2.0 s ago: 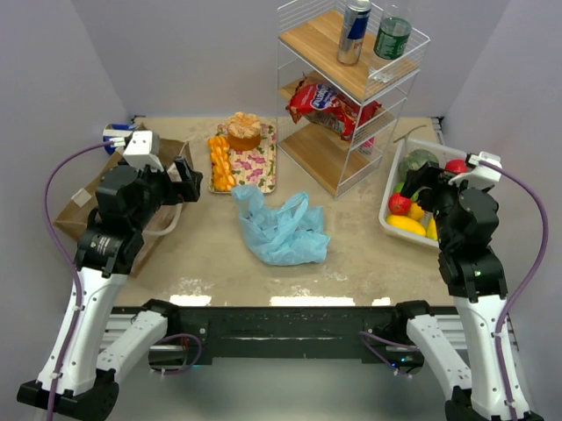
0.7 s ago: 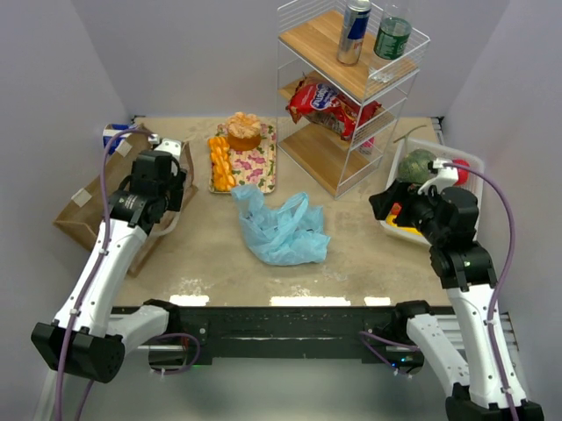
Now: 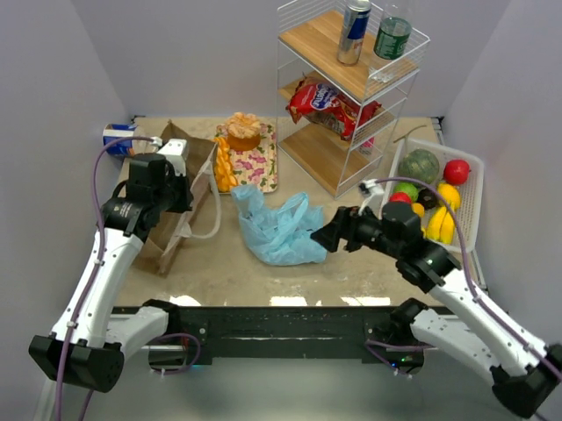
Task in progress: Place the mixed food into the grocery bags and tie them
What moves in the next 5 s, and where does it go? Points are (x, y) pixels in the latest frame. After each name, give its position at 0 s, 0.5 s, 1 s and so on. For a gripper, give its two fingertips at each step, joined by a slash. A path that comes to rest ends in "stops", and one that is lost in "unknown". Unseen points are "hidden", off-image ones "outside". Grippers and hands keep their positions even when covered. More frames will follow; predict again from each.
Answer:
brown tote bag: (169, 200) (181, 210) (199, 212) (207, 215) (209, 215) (218, 212) (251, 201) (254, 205) (259, 206) stops
light blue plastic bag: (281, 229) (280, 222) (282, 210) (285, 202) (296, 201) (300, 201) (308, 204) (313, 204) stops
robot's left gripper: (192, 196)/(192, 196) (199, 182)/(199, 182) (220, 209)/(220, 209) (220, 197)/(241, 200) (155, 179)/(192, 178) (189, 206)/(189, 206) (205, 195)/(205, 195) (216, 196)/(216, 196) (220, 198)/(220, 198) stops
robot's right gripper: (311, 235)/(330, 231) (255, 274)/(276, 263) (266, 243)/(290, 240) (273, 216)/(300, 210) (239, 219)/(268, 209) (260, 216)/(261, 216) (307, 198)/(318, 195) (289, 158)/(325, 143) (289, 132)/(320, 111) (307, 117)/(335, 93) (321, 111)/(328, 104)

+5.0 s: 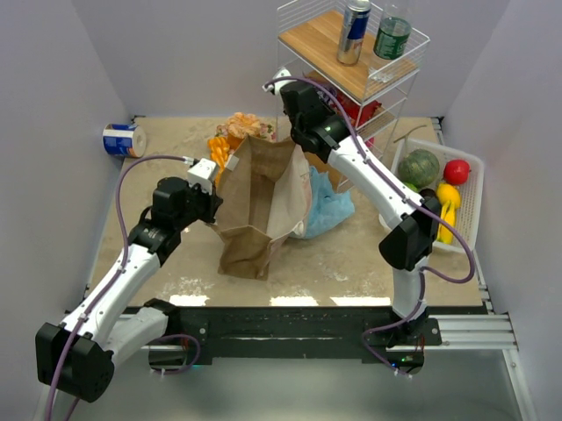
red snack packet: (334, 107) (310, 118) (262, 152) (272, 209) (275, 203) (260, 209) (251, 213) stops
robot's right gripper: (321, 111)/(328, 104) (308, 114)/(308, 114) (285, 139)/(285, 139) (286, 194)/(286, 194) (291, 190)/(292, 190) (265, 202)/(266, 202) (261, 218)/(262, 217) (262, 173)/(297, 156) (371, 52)/(417, 50) (375, 47)/(415, 42) (377, 36)/(406, 30)

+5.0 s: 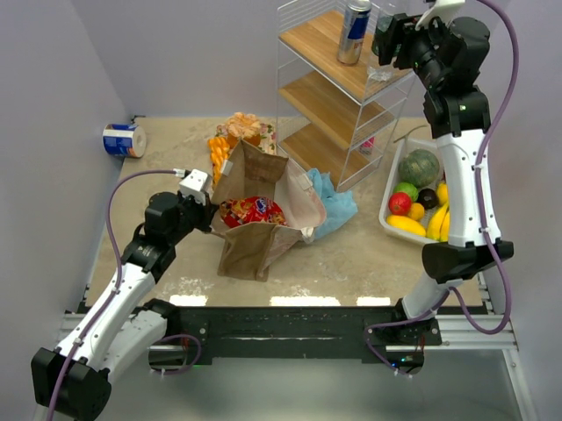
clear bottle with green label: (389, 37) (390, 34) (368, 43) (274, 166) (267, 192) (277, 196) stops
robot's right gripper: (379, 35)/(406, 30) (385, 30)/(406, 27) (391, 22)/(414, 16) (261, 169)/(273, 158) (264, 204)/(277, 196) (262, 210)/(289, 194) (323, 81)/(362, 71) (340, 36)/(376, 31) (334, 40)/(368, 34) (336, 30)/(364, 24) (335, 25)/(355, 20)

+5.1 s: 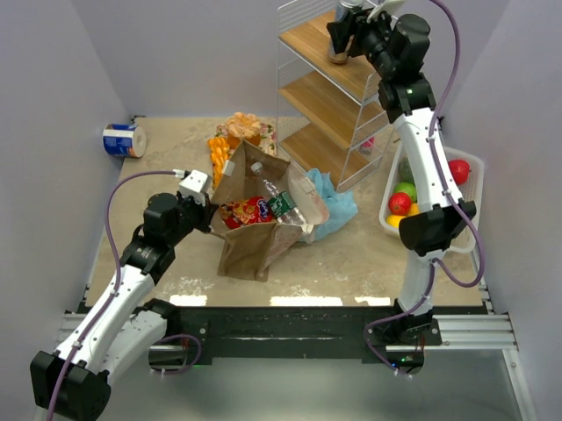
brown tote bag: (263, 209) (263, 209) (263, 209) (263, 209) (262, 209) (255, 204) (230, 207) (193, 218) (169, 213) (162, 212) (161, 211)
light blue plastic bag: (320, 205) (320, 205) (320, 205) (320, 205) (320, 205) (318, 209) (315, 215) stops
red snack packet: (252, 215) (252, 215) (250, 216) (250, 216) (249, 217) (246, 216) (222, 224) (185, 234) (163, 229) (157, 228) (158, 227)
clear bottle with green label: (279, 196) (279, 196) (279, 196) (279, 196) (279, 197) (279, 198) (257, 217) (213, 237) (188, 228) (186, 222) (186, 221)
blue and silver can: (344, 29) (297, 47) (266, 188) (265, 205) (265, 214) (252, 219) (218, 238) (186, 257) (170, 255) (165, 247) (166, 246)
robot's left gripper: (217, 204)/(217, 204) (215, 203)/(215, 203) (215, 203)/(215, 203) (214, 203)/(214, 203) (213, 203)/(213, 203) (211, 203)/(211, 203) (180, 187)/(180, 187) (140, 192)/(140, 192) (110, 190)/(110, 190) (95, 140)/(138, 135) (262, 150)/(293, 170)
robot's right gripper: (329, 23)/(348, 18) (279, 49)/(299, 37) (252, 198)/(267, 188) (241, 214)/(265, 198) (294, 190)/(325, 180) (315, 215)/(316, 215) (280, 212)/(281, 211) (222, 236)/(222, 235) (183, 224)/(186, 222) (215, 210)/(241, 189) (314, 201)/(335, 197)

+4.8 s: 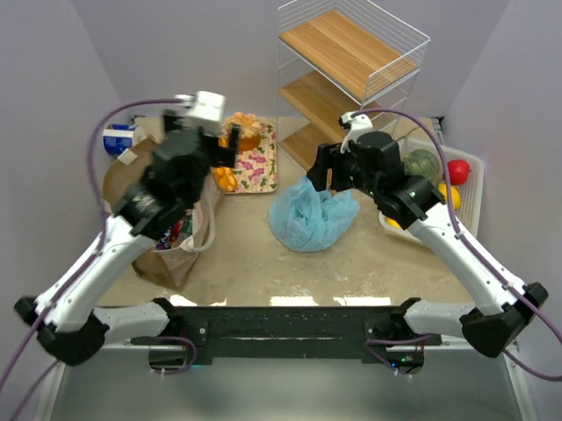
light blue plastic bag: (313, 216) (312, 216) (312, 216) (309, 219) (306, 220) (307, 214) (315, 230) (320, 244) (318, 247) (315, 248) (313, 245)
robot's left gripper: (192, 126)/(232, 135) (293, 167)/(317, 192) (292, 183)/(311, 202) (297, 198)/(297, 198) (287, 200)/(287, 200) (270, 196)/(270, 196) (245, 187)/(245, 187) (273, 212)/(273, 212) (274, 216)/(274, 216) (271, 213)/(271, 213) (273, 210)/(273, 210)
robot's right gripper: (306, 175)/(330, 170) (321, 207)/(340, 206) (321, 211)/(340, 211) (316, 205)/(335, 203) (304, 205)/(323, 202) (316, 191)/(317, 191) (358, 206)/(359, 206) (339, 206)/(370, 200) (307, 217)/(328, 200) (280, 234)/(295, 220) (273, 234)/(288, 223)

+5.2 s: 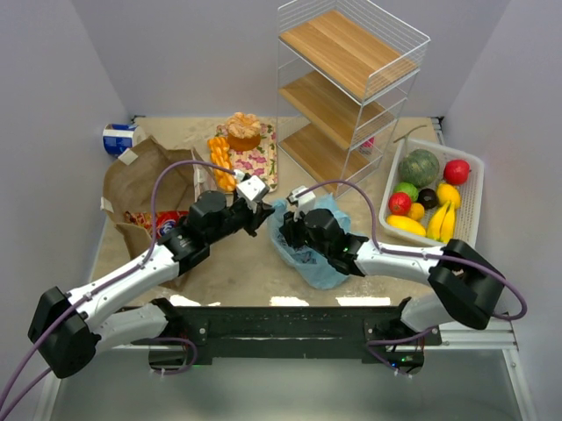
light blue plastic bag: (312, 243) (325, 228) (334, 234) (332, 233) (327, 235) (320, 238) (310, 242) (307, 246) (307, 246) (306, 242) (303, 240)
robot's left gripper: (273, 208)/(273, 208) (265, 181)/(285, 191) (295, 206)/(311, 221) (296, 219)/(313, 228) (308, 224)/(308, 224) (275, 225)/(275, 225) (251, 228)/(269, 234) (257, 189)/(277, 211) (277, 209)/(277, 209) (267, 201)/(267, 201) (266, 201)/(266, 201)
robot's right gripper: (280, 228)/(285, 226) (311, 197)/(312, 197) (313, 199)/(314, 199) (314, 197)/(315, 197) (317, 197)/(318, 197) (354, 189)/(355, 189) (329, 189)/(330, 189) (299, 200)/(299, 199) (294, 202)/(302, 195) (361, 166)/(396, 165) (393, 204)/(416, 215)

